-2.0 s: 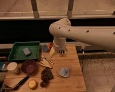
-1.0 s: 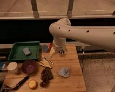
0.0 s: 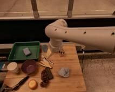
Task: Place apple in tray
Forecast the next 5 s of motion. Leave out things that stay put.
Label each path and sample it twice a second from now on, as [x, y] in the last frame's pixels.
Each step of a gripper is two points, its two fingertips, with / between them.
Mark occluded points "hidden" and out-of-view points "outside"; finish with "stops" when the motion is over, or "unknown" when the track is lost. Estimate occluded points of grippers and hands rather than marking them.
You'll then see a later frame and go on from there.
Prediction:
yellow-red apple: [33, 84] [33, 84] [33, 84] [33, 84] [33, 84] [33, 84] [33, 84] [32, 85] [30, 87] [30, 87] [29, 88]
robot's right gripper: [49, 58]/[62, 52] [31, 65]/[44, 55] [27, 68]/[40, 57] [26, 72]/[39, 61] [23, 87]/[35, 74] [22, 90]/[34, 76] outside/[30, 78] outside/[32, 81] outside/[34, 81] outside/[33, 82] outside/[30, 86]

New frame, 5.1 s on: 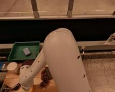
yellow-red apple: [29, 88] [29, 87] [29, 78] [28, 70] [27, 67] [27, 63] [27, 57] [28, 52] [28, 51] [29, 51] [29, 51]
robot's right gripper: outside/[30, 87] [28, 88]/[29, 88] [29, 80]/[29, 79] [26, 70]/[27, 69] [26, 68]/[26, 68] [27, 63]/[28, 63] [26, 57]/[26, 56] [27, 52]/[27, 52] [27, 51]/[27, 51] [28, 52]/[28, 52] [27, 50]/[28, 50]

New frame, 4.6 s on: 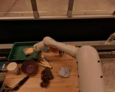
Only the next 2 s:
yellow-red apple: [29, 51] [29, 51] [29, 50] [29, 50] [29, 55]
robot's right gripper: [28, 51]/[29, 51] [28, 50]/[28, 50] [25, 51]/[30, 49] [24, 52]/[31, 48] [24, 52]/[31, 48]

